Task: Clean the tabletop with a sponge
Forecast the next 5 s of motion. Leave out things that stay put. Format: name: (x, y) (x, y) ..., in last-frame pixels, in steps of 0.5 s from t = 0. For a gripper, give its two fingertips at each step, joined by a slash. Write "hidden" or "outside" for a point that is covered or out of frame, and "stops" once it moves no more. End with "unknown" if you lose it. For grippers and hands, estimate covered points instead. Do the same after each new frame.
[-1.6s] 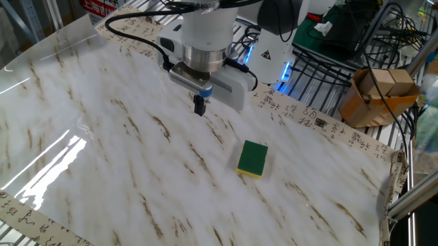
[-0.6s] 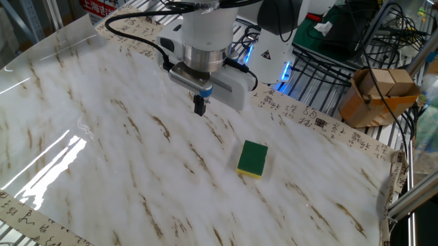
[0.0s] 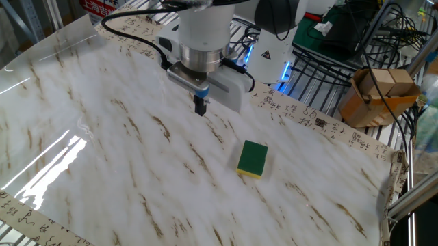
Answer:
gripper: (201, 113)/(201, 113) (202, 113)/(202, 113) (203, 114)/(203, 114) (203, 113)/(203, 113) (203, 113)/(203, 113) (202, 114)/(202, 114) (203, 113)/(203, 113) (203, 114)/(203, 114) (224, 119)/(224, 119) (249, 123)/(249, 123) (263, 131)/(263, 131)

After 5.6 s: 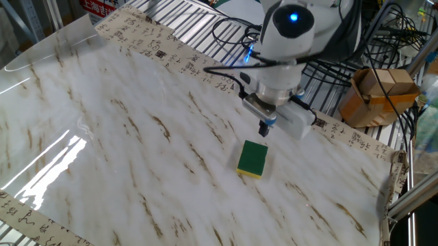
gripper: (264, 134)/(264, 134) (262, 142)/(262, 142) (261, 146)/(261, 146) (259, 149)/(259, 149) stops

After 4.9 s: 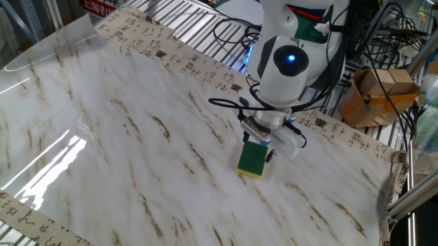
gripper: (257, 151)/(257, 151) (246, 142)/(268, 161) (245, 154)/(268, 172) (243, 156)/(265, 174) (242, 152)/(265, 169) (243, 148)/(266, 166) (237, 152)/(262, 167) (234, 155)/(260, 168) (234, 157)/(261, 169) (236, 153)/(262, 165) (236, 152)/(262, 164)

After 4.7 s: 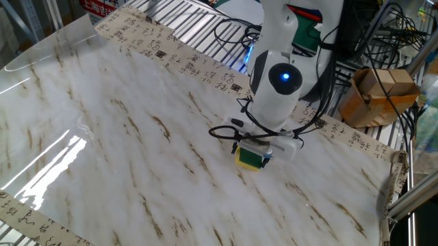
green and yellow sponge: (250, 154) (248, 153) (247, 152) (248, 152) (248, 153) (249, 153) (254, 154) (258, 155) (260, 155) (258, 154) (256, 153)
gripper: (236, 153)/(262, 165) (235, 151)/(262, 163) (234, 147)/(261, 159) (234, 147)/(260, 159) (237, 147)/(262, 159) (237, 147)/(262, 159) (236, 152)/(262, 164) (237, 152)/(262, 164) (243, 147)/(267, 161) (245, 142)/(270, 157) (233, 138)/(258, 152)

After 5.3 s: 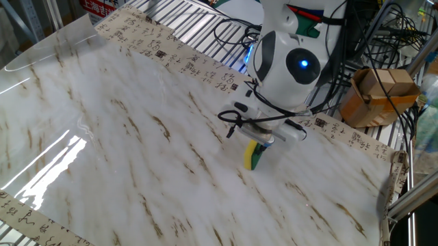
green and yellow sponge: (255, 152) (253, 152) (252, 151) (251, 151) (247, 150) (239, 148) stops
gripper: (231, 138)/(257, 152) (226, 139)/(252, 153) (224, 139)/(249, 153) (223, 139)/(248, 153) (221, 139)/(246, 153) (221, 137)/(244, 153) (228, 140)/(252, 154) (230, 142)/(255, 155) (230, 142)/(255, 154) (224, 143)/(249, 155) (224, 144)/(250, 155)

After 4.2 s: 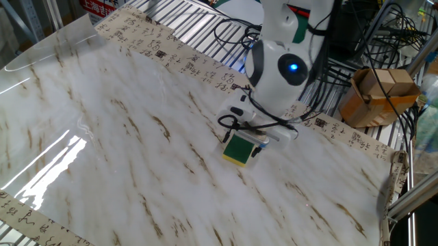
green and yellow sponge: (239, 148) (238, 148) (238, 148) (237, 148) (238, 148) (238, 148) (233, 150) (227, 154) (221, 159) (209, 161) (200, 160)
gripper: (226, 143)/(251, 155) (224, 144)/(249, 155) (225, 145)/(251, 156) (225, 145)/(251, 155) (225, 145)/(251, 155) (227, 145)/(250, 155) (226, 149)/(244, 157) (218, 154)/(237, 162) (213, 158)/(231, 166) (198, 160)/(217, 167) (191, 158)/(210, 165)

